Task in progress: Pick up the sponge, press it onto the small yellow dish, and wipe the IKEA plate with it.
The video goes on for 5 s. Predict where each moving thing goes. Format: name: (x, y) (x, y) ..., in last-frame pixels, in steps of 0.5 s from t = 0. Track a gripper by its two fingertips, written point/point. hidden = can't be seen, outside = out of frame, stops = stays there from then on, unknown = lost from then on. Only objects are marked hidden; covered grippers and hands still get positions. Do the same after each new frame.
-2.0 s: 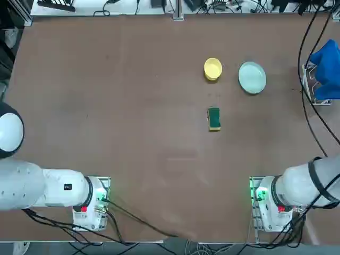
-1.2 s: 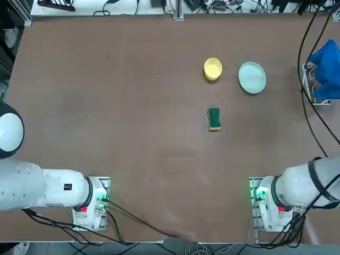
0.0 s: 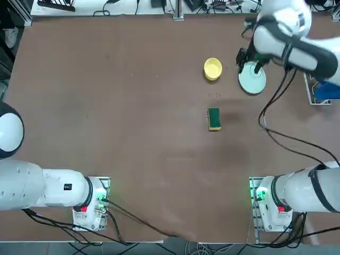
right gripper: (240, 73)/(256, 73) (228, 83)/(243, 84) (214, 95)/(228, 97) (210, 106)/(223, 107) (209, 113)/(222, 113) (208, 117)/(221, 117) (208, 119)/(221, 119) (209, 120)/(220, 120) (210, 120)/(218, 120) (211, 120)/(218, 120) (211, 113)/(218, 113)

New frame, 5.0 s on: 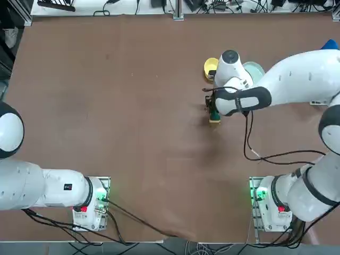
green and yellow sponge: (215, 113) (217, 95) (219, 77) (223, 67) (221, 67) (220, 68) (219, 69) (217, 69) stops
right gripper: (211, 113)/(218, 113) (213, 95)/(220, 95) (216, 76)/(223, 76) (219, 66)/(226, 66) (217, 66)/(224, 66) (216, 68)/(222, 68) (215, 69)/(221, 69) (213, 69)/(219, 69) stops

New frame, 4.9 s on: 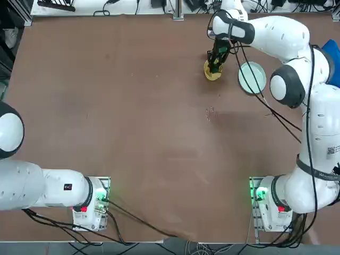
green and yellow sponge: (215, 69) (215, 69) (215, 69) (215, 69) (214, 69) (215, 63) (224, 54) (239, 55) (244, 65) (250, 76) (253, 81)
right gripper: (211, 70)/(217, 70) (211, 70)/(217, 70) (211, 70)/(217, 70) (211, 70)/(217, 70) (210, 70)/(217, 70) (211, 63)/(218, 63) (219, 54)/(226, 54) (235, 56)/(242, 55) (240, 66)/(247, 66) (246, 77)/(253, 76) (249, 83)/(256, 82)

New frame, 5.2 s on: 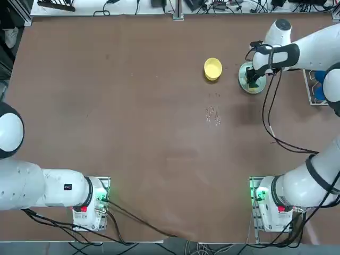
green and yellow sponge: (252, 82) (258, 81) (259, 80) (255, 77) (251, 74) (249, 73) (247, 76) (248, 80) (254, 83) (259, 81) (254, 78)
right gripper: (249, 83)/(256, 83) (254, 83)/(261, 83) (255, 81)/(262, 81) (251, 78)/(258, 78) (248, 75)/(254, 74) (245, 75)/(252, 74) (244, 77)/(250, 76) (245, 81)/(251, 80) (250, 85)/(257, 84) (255, 83)/(261, 82) (250, 80)/(257, 79)

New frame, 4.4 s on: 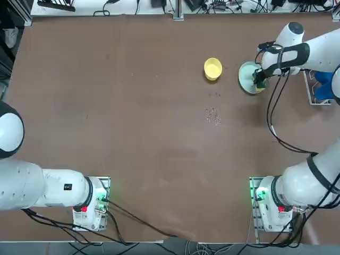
green and yellow sponge: (260, 82) (256, 79) (251, 76) (249, 75) (249, 79) (249, 82) (259, 82) (259, 79) (255, 73) (247, 73) (240, 76)
right gripper: (256, 83)/(262, 83) (252, 80)/(258, 79) (247, 77)/(254, 76) (245, 77)/(252, 76) (245, 80)/(252, 79) (245, 83)/(252, 82) (254, 84)/(261, 83) (255, 81)/(262, 80) (251, 75)/(258, 74) (243, 75)/(250, 74) (236, 78)/(243, 77)

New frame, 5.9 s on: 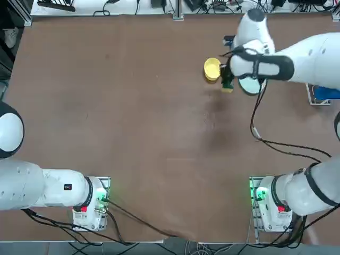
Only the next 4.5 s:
green and yellow sponge: (227, 82) (217, 99) (212, 112) (212, 115) stops
right gripper: (224, 83)/(231, 83) (214, 100)/(221, 100) (209, 113)/(216, 113) (209, 116)/(217, 116) (207, 116)/(218, 116) (206, 115)/(218, 115) (205, 108)/(219, 108) (210, 83)/(224, 84) (223, 52)/(239, 54) (243, 26)/(259, 30)

